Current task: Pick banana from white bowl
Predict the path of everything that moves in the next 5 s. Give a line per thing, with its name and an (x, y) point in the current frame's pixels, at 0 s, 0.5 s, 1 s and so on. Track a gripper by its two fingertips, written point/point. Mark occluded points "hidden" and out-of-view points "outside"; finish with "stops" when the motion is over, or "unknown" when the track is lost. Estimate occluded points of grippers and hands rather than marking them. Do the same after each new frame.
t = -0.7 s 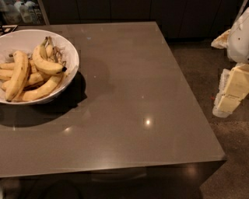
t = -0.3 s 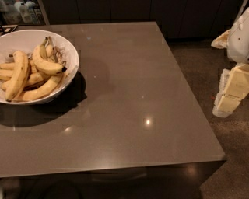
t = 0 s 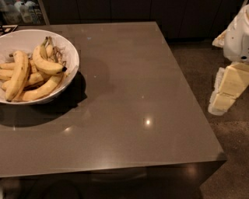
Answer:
robot gripper: (215, 112)/(214, 44) (190, 98)/(193, 37) (175, 89)/(181, 30) (165, 82)/(173, 24) (149, 70)/(157, 13) (132, 61)/(142, 4) (123, 62)/(132, 6) (107, 70)/(116, 13) (94, 74)/(104, 17) (81, 76)/(94, 19) (64, 76)/(81, 19)

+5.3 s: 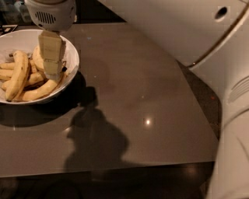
yellow banana with dark tip: (45, 62) (45, 62) (45, 62) (45, 62) (45, 62) (45, 62) (45, 62) (44, 60) (42, 56) (40, 50) (40, 49)
robot gripper: (53, 77)/(72, 20) (41, 73)/(63, 21) (35, 72)/(55, 30) (31, 73)/(51, 36) (32, 75)/(51, 42) (35, 79)/(53, 50) (41, 78)/(53, 58) (41, 75)/(49, 58) (42, 70)/(47, 55) (42, 65)/(47, 50) (45, 64)/(49, 49)

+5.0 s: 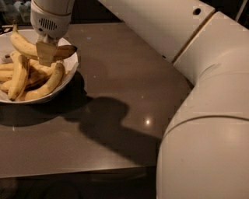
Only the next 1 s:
yellow banana with dark tip: (40, 49) (54, 59) (67, 70)
robot gripper: (45, 64)/(49, 49) (60, 75)/(64, 59) (76, 87)/(78, 70)

